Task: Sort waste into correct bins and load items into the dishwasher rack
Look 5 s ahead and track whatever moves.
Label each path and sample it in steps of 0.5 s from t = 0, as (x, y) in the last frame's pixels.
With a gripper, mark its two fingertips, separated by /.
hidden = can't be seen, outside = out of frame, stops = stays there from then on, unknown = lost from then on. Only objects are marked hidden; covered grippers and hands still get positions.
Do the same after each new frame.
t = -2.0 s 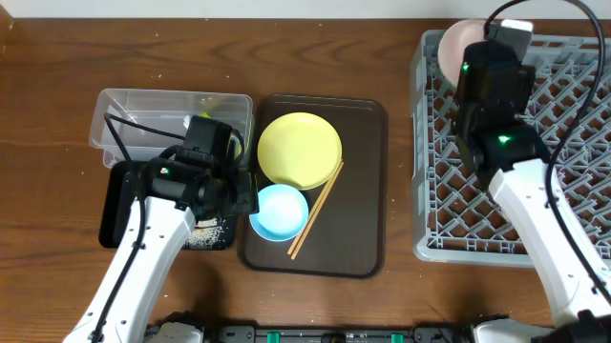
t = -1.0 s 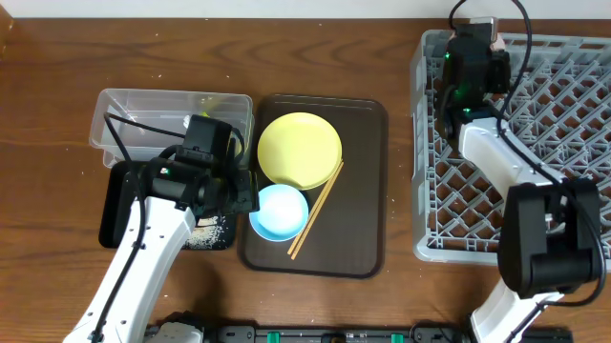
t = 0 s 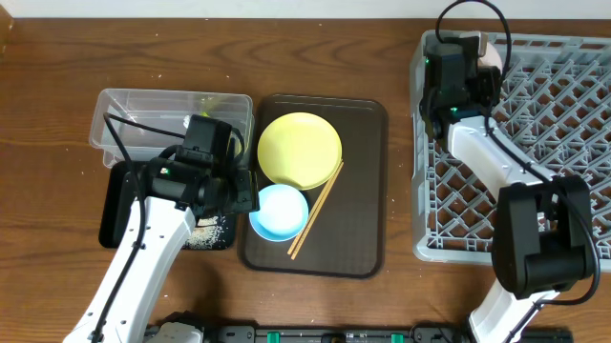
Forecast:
pink bowl: (474, 59) (452, 62) (440, 68) stops
robot's right gripper: (495, 75)/(495, 75) (481, 82)/(483, 82) (445, 93)/(452, 92) (447, 93)/(456, 92) (414, 62)/(414, 62) (401, 73)/(401, 73) (435, 61)/(435, 61) (424, 80)/(428, 79) (435, 142)/(435, 142) (428, 168)/(428, 168) (429, 168)/(429, 168)

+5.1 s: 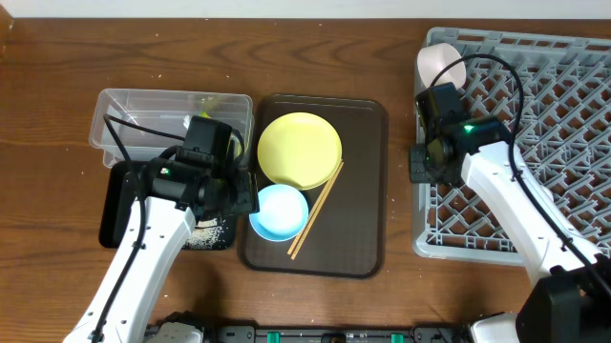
light blue bowl: (279, 212) (279, 212) (279, 212) (279, 212) (279, 212) (279, 212) (279, 212) (279, 212) (279, 212) (279, 212) (289, 203)
wooden chopstick: (318, 211) (318, 211) (318, 211) (318, 211) (318, 211) (318, 211) (318, 211) (318, 211) (318, 211) (318, 211) (330, 215)
robot's left gripper: (228, 202)/(257, 198) (228, 203)/(257, 198) (228, 202)/(257, 198) (228, 202)/(257, 198) (228, 203)/(257, 199) (228, 204)/(257, 199) (228, 204)/(257, 199) (223, 205)/(253, 201) (184, 215)/(213, 203) (156, 225)/(183, 207) (156, 226)/(183, 208)
robot's right gripper: (430, 171)/(430, 171) (431, 174)/(431, 174) (431, 173)/(431, 173) (432, 179)/(432, 179) (429, 171)/(430, 171) (429, 174)/(429, 174) (429, 177)/(429, 177) (413, 134)/(429, 134) (335, 171)/(350, 166) (299, 214)/(312, 208) (315, 192)/(315, 192)

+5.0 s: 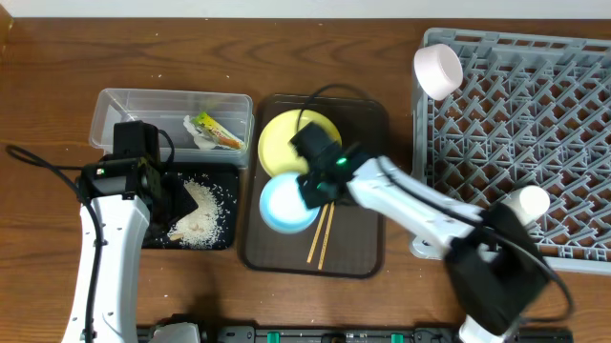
light blue bowl: (289, 203) (402, 102) (530, 58) (554, 77) (538, 87) (505, 96) hidden (480, 100) stops
robot's right gripper: (315, 192)/(315, 192) (436, 93)/(436, 93) (575, 53)/(575, 53) (579, 77)/(579, 77) (553, 87)/(553, 87) (515, 108)/(524, 107) (484, 100)/(509, 103) (410, 130)/(433, 129) (340, 191)/(361, 186) (324, 224)/(344, 221) (328, 230)/(345, 229)

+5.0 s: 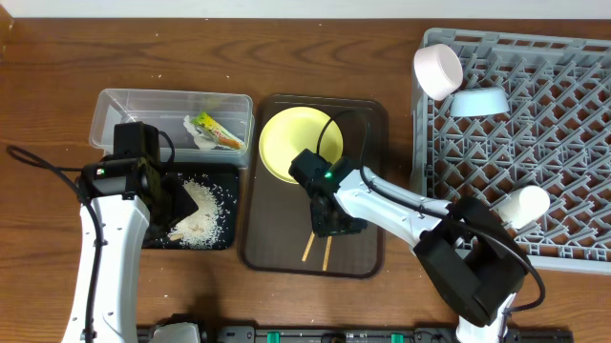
wooden chopstick: (333, 216) (348, 208) (391, 155) (449, 156) (434, 156) (435, 163) stops
wooden chopstick: (322, 210) (322, 211) (322, 211) (322, 211) (322, 211) (322, 211) (322, 211) (322, 211) (368, 190) (414, 169) (455, 152)
robot's right gripper: (328, 230)/(345, 229) (349, 218)/(349, 218) (392, 169)/(392, 169) (446, 168)/(446, 168) (432, 165)/(449, 165) (383, 147)/(401, 144) (325, 190)/(342, 187) (315, 214)/(332, 212) (336, 218)/(336, 218) (394, 168)/(394, 168) (453, 161)/(453, 161)

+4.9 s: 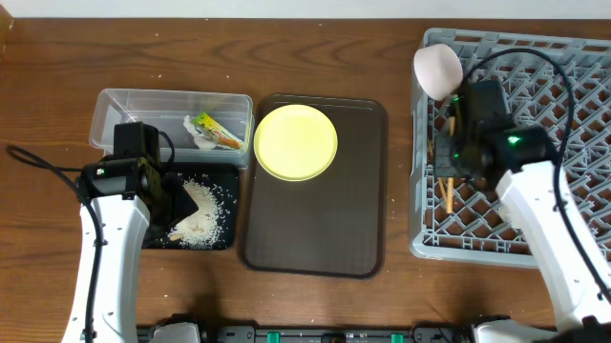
yellow plate: (296, 143) (296, 143) (296, 143) (296, 143) (308, 142) (369, 140) (429, 138) (467, 142) (460, 151) (446, 151) (446, 153)
wooden chopstick: (451, 152) (432, 173) (427, 178) stops
robot's left gripper: (156, 228)/(183, 210) (156, 228)/(183, 210) (156, 228)/(183, 210) (156, 228)/(183, 210) (156, 228)/(183, 210) (156, 228)/(183, 210) (156, 228)/(183, 210) (156, 228)/(183, 210) (156, 228)/(183, 210) (156, 228)/(183, 210) (162, 221)/(196, 201)
robot's right gripper: (452, 159)/(452, 159) (442, 165)/(457, 164) (414, 145)/(430, 145) (336, 129)/(355, 125) (330, 156)/(344, 155) (352, 150)/(352, 150) (439, 121)/(439, 121) (537, 138)/(537, 138) (509, 141)/(509, 141) (451, 135)/(466, 135) (454, 130)/(487, 137)

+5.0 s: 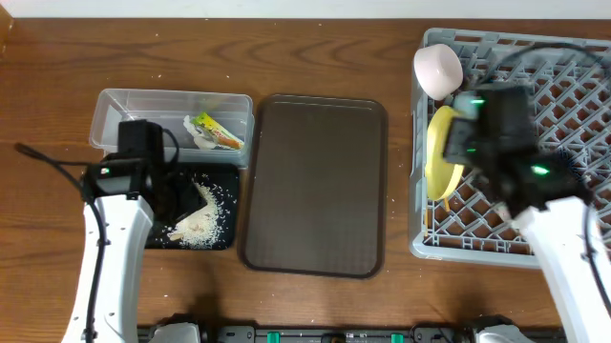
robot's left gripper: (162, 221)/(196, 201) (203, 216)/(245, 212) (172, 222)/(222, 216) (156, 235)/(209, 228) stops
robot's right gripper: (454, 130)/(487, 137) (465, 165)/(516, 176) (469, 187)/(524, 192) (465, 222)/(520, 228) (464, 228)/(519, 235) (462, 229)/(517, 234) (463, 217)/(524, 213) (453, 190)/(512, 184) (443, 197)/(496, 192) stops

